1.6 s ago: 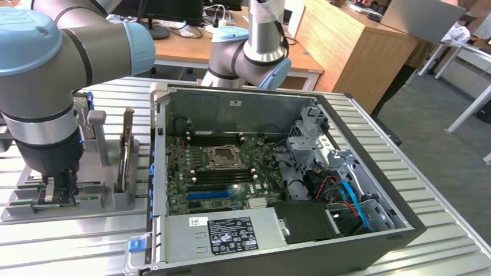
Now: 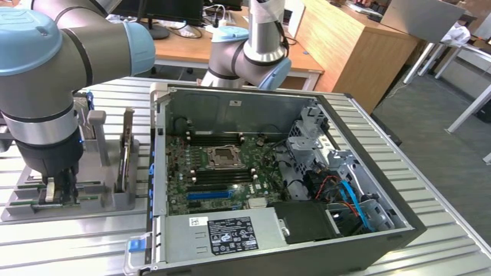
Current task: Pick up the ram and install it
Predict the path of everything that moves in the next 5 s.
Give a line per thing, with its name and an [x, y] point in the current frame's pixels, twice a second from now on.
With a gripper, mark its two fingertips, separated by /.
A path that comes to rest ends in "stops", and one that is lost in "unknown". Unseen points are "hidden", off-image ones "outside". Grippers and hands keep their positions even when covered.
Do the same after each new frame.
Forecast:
gripper: [70, 199]/[69, 204] [70, 201]/[69, 202] [69, 201]/[69, 202] [69, 201]/[69, 202] [69, 200]/[69, 201] [69, 199]/[68, 199] [68, 197]/[68, 198] [67, 195]/[67, 196] [66, 193]/[66, 193] stops

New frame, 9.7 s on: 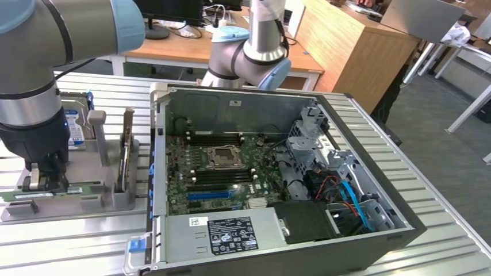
green RAM stick: [44, 192] [43, 192] [42, 192] [41, 192] [40, 192] [39, 190] [38, 187] [38, 184] stops
gripper: [60, 191]/[60, 191] [59, 191]/[58, 191] [58, 191]/[57, 192] [57, 191]/[57, 192] [56, 190]/[56, 191] [55, 187]/[55, 187] [54, 183]/[53, 183] [53, 180]/[53, 180] stops

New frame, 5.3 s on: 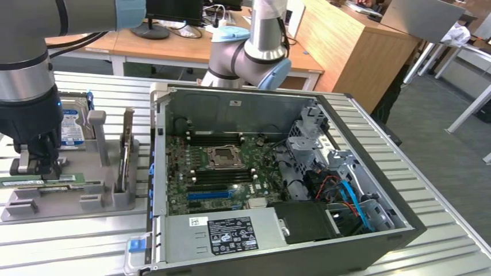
green RAM stick: [36, 180] [36, 180] [34, 176] [31, 168] [31, 165] [30, 163] stops
gripper: [52, 178]/[52, 178] [52, 178]/[52, 178] [51, 175]/[51, 176] [48, 166]/[48, 167] [47, 162]/[46, 162] [46, 160]/[46, 161] [46, 159]/[45, 160] stops

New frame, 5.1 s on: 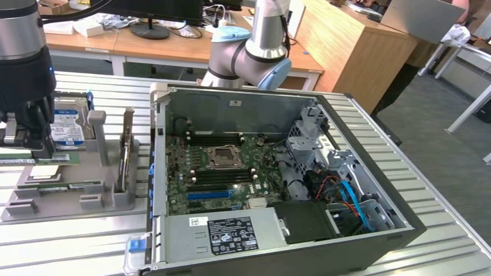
green RAM stick: [28, 159] [28, 158] [28, 158] [28, 158] [28, 157] [28, 155] [27, 152] [26, 150] [24, 146] [23, 143] [21, 139]
gripper: [45, 156]/[44, 157] [45, 155]/[44, 156] [44, 155]/[44, 156] [44, 155]/[44, 155] [45, 154]/[44, 155] [44, 152]/[44, 153] [43, 149]/[42, 150] [42, 146]/[41, 147] [41, 144]/[41, 145] [39, 140]/[39, 140] [38, 136]/[38, 137]

